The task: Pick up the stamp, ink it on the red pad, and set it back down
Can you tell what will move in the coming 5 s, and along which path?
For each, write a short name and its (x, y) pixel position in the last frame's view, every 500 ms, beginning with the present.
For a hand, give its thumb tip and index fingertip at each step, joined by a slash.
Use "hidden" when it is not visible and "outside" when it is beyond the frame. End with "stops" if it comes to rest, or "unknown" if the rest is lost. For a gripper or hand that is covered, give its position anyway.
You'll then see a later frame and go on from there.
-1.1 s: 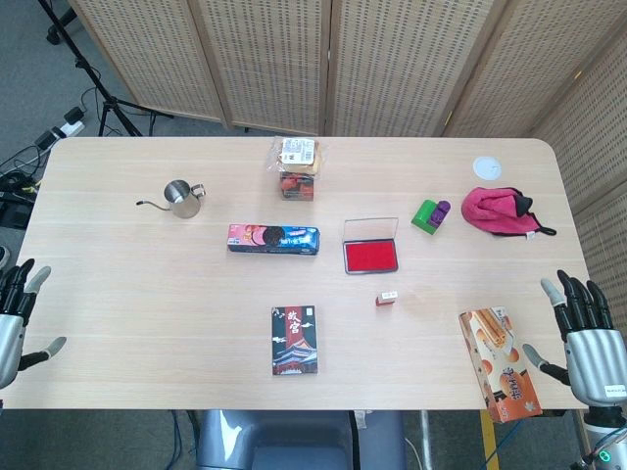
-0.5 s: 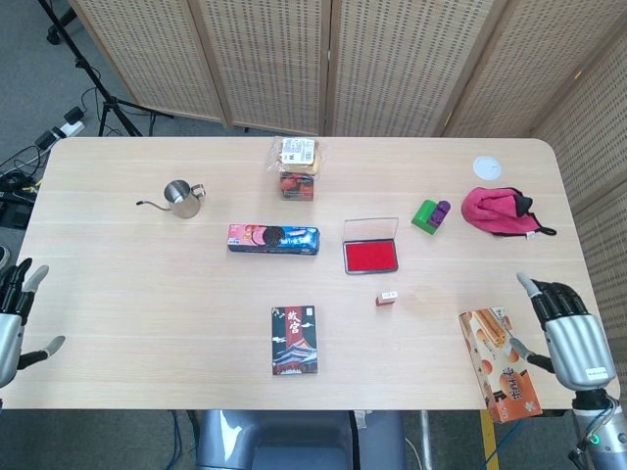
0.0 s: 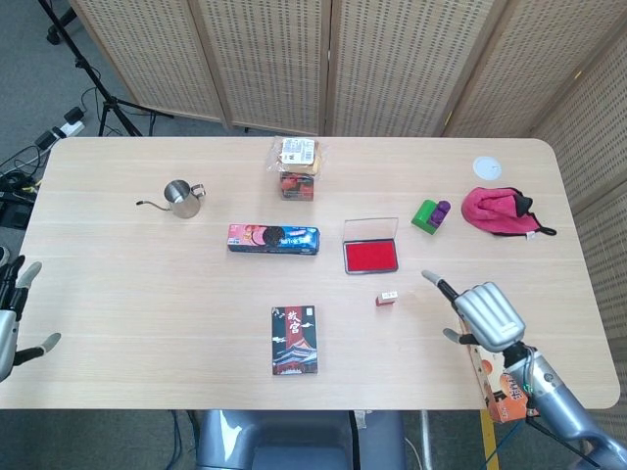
small white and red stamp: (387, 299) (387, 299) (387, 299) (387, 299) (387, 299) (387, 299) (387, 296) (386, 282) (377, 251) (373, 251) (372, 252)
right robot hand: (445, 331)/(423, 272) (407, 313)/(392, 282) (401, 308)/(389, 281) (391, 308)/(378, 283) (394, 305)/(381, 283) (394, 304)/(387, 287) (394, 299)/(389, 287) (393, 284)/(387, 274) (384, 253)/(380, 243) (379, 253)/(376, 243) (377, 254)/(375, 244)

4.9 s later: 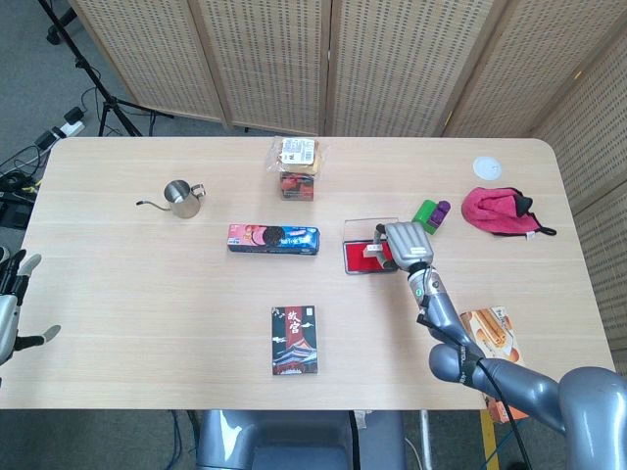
small white and red stamp: (372, 251) (369, 256) (369, 258) (369, 253) (371, 241) (392, 280) (398, 289) (399, 292) (399, 294) (403, 294) (404, 296)
left robot hand: (59, 327)/(39, 256) (59, 326)/(39, 256) (60, 326)/(40, 256) (59, 327)/(38, 256) (60, 328)/(39, 257) (62, 330)/(43, 258) (64, 331)/(45, 259) (65, 331)/(46, 259) (66, 331)/(48, 260) stops
right robot hand: (378, 253)/(376, 243) (374, 258)/(372, 247) (373, 258)/(371, 249) (374, 255)/(372, 245) (377, 244)/(375, 233) (399, 281)/(396, 271) (405, 290)/(401, 281) (407, 293)/(403, 283) (408, 294)/(403, 284) (409, 291)/(404, 282) (411, 295)/(400, 275)

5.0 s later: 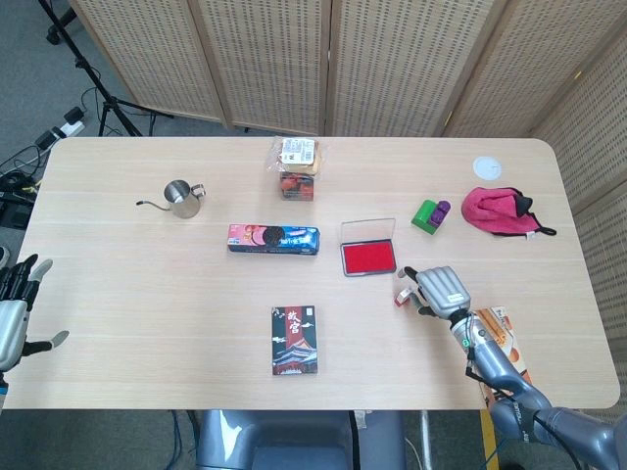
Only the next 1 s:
right robot hand: (411, 295)/(400, 275) (414, 296)/(402, 271) (430, 298)/(415, 270)

